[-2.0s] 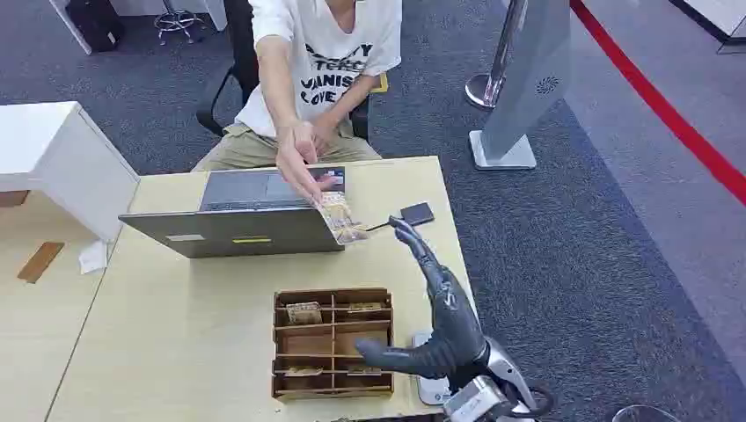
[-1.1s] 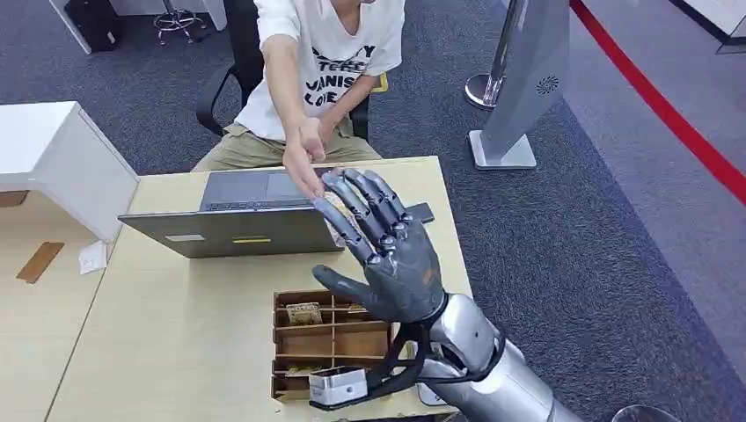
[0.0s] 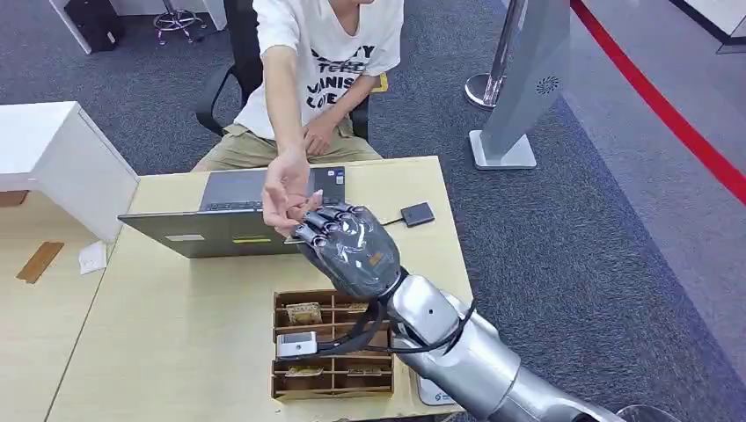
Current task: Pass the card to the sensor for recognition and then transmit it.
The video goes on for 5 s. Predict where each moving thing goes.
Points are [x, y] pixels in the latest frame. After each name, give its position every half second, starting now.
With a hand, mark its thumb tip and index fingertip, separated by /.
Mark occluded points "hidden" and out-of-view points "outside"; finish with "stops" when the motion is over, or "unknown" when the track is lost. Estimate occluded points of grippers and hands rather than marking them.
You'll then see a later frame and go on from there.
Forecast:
colorful printed card: [312, 240] [312, 239] [344, 228] [402, 245] [424, 257] [456, 283] [460, 308] [460, 329] [462, 332] [456, 339] [451, 350]
grey robot hand: [301, 245]/[293, 233] [300, 244]/[293, 232] [342, 234]/[354, 211] [400, 246]/[416, 227] [421, 261]/[438, 241] [450, 286]/[464, 269] [457, 313]/[466, 295] [462, 331]/[465, 312] [463, 335]/[465, 314] [456, 342]/[460, 318] [451, 352]/[453, 327]
human hand on the left: [291, 205]/[291, 228] [316, 143]/[315, 156] [323, 139]/[319, 153] [310, 146]/[305, 154] stops
human hand on the right: [303, 133]/[307, 153] [303, 134]/[301, 153] [297, 138]/[295, 156] [287, 128]/[288, 146] stops

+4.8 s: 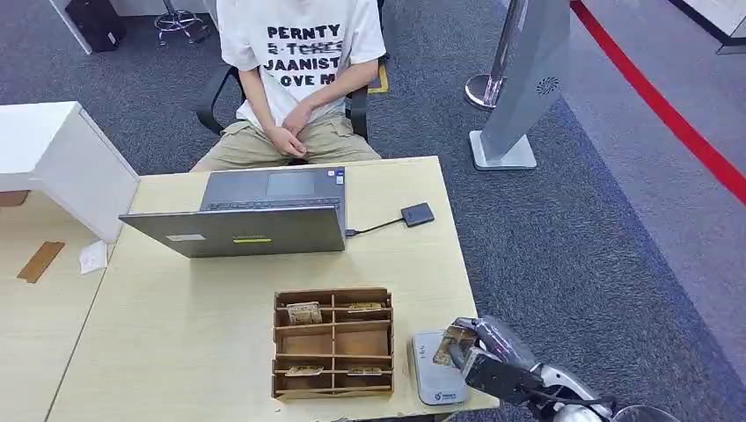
colorful printed card: [453, 346] [446, 356] [443, 358] [441, 354] [444, 349] [444, 349] [443, 338] [442, 332] [435, 348] [429, 355] [429, 353]
grey robot hand: [455, 347]/[458, 323] [446, 358]/[446, 333] [444, 364]/[441, 335] [440, 360]/[439, 329] [439, 356]/[442, 325] [439, 356]/[442, 325] [439, 342]/[445, 318] [440, 336]/[448, 314] [435, 352]/[438, 328] [428, 360]/[429, 332] [427, 355]/[429, 329]
human hand on the left: [305, 147]/[301, 156] [305, 147]/[301, 156] [305, 147]/[301, 156] [305, 147]/[301, 156] [305, 147]/[301, 156] [305, 147]/[301, 156] [305, 148]/[301, 157] [304, 151]/[300, 160] [314, 154]/[312, 163] [319, 156]/[318, 163] [320, 157]/[319, 164]

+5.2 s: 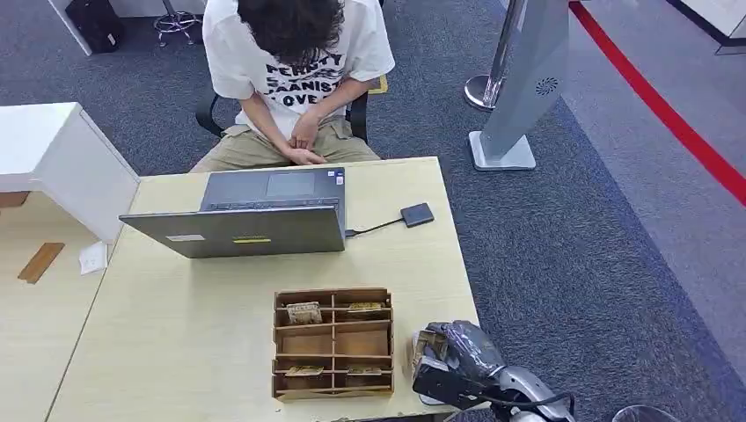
colorful printed card: [429, 352] [443, 347] [447, 345] [449, 343] [434, 346] [420, 346] [431, 313] [434, 281] [402, 251] [372, 204] [365, 160]
grey robot hand: [428, 352]/[430, 328] [439, 350]/[444, 326] [444, 349]/[448, 324] [446, 347]/[450, 322] [431, 349]/[434, 323] [416, 349]/[420, 323] [427, 316]/[430, 296] [430, 284]/[432, 270] [397, 255]/[395, 242] [361, 207]/[357, 195] [350, 164]/[344, 151]

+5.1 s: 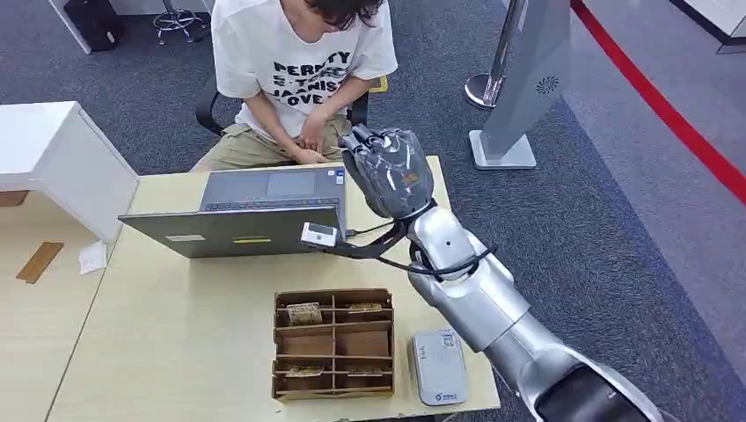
colorful printed card: [364, 152] hidden hidden [329, 142] [312, 138] [296, 135] [283, 132] [283, 135] [282, 142] stops
grey robot hand: [347, 155]/[342, 142] [343, 149]/[336, 134] [336, 152]/[325, 132] [330, 155]/[315, 131] [339, 192]/[346, 146] [349, 229]/[378, 161] [360, 273]/[396, 188] [379, 342]/[357, 263] [384, 342]/[350, 277] [436, 351]/[330, 309] [411, 394]/[328, 321]
human hand on the left: [322, 157]/[319, 164] [319, 148]/[311, 159] [321, 139]/[319, 154] [322, 131]/[326, 150] [307, 130]/[308, 148] [293, 130]/[291, 145] [281, 130]/[276, 145] [283, 133]/[277, 150] [277, 141]/[276, 154] stops
human hand on the right: [297, 142]/[302, 155] [301, 136]/[304, 153] [300, 135]/[302, 151] [298, 133]/[300, 149] [293, 130]/[292, 146] [288, 126]/[284, 143] [283, 124]/[277, 142] [284, 128]/[277, 146] [284, 131]/[287, 146] [283, 127]/[289, 143] [283, 134]/[287, 145]

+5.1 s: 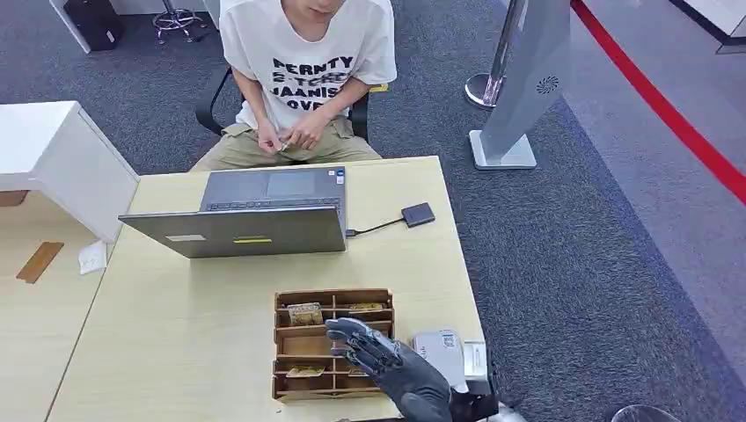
grey robot hand: [406, 402]/[328, 323] [362, 399]/[352, 291] [349, 371]/[351, 320] [341, 358]/[336, 344] [338, 354]/[330, 325] [344, 347]/[331, 307] [356, 335]/[349, 313] [360, 330]/[356, 312] [359, 328]/[354, 308] [360, 323]/[355, 307] [372, 326]/[367, 307]

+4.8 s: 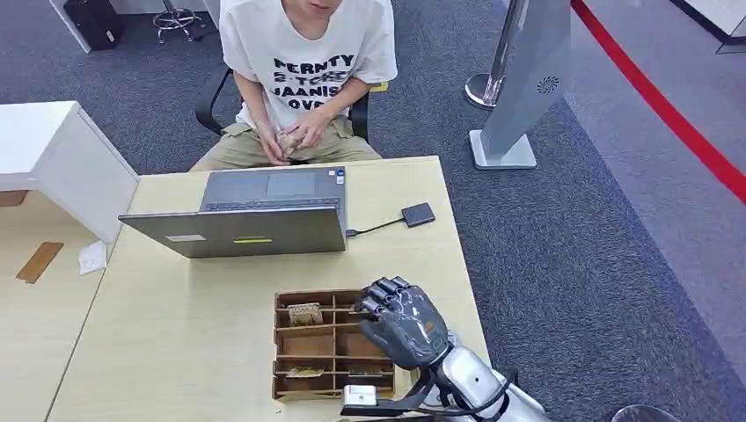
thin yellow card: [365, 309] [365, 309] [365, 309] [365, 309] [365, 307] [365, 308] [366, 310] [367, 311] [367, 304] [378, 285] [404, 263]
grey robot hand: [362, 324]/[357, 307] [386, 329]/[381, 308] [396, 330]/[392, 309] [371, 317]/[368, 292] [368, 312]/[363, 289] [364, 313]/[363, 290] [363, 316]/[362, 298] [362, 317]/[360, 304] [367, 311]/[364, 300] [389, 296]/[387, 286] [427, 279]/[425, 269]

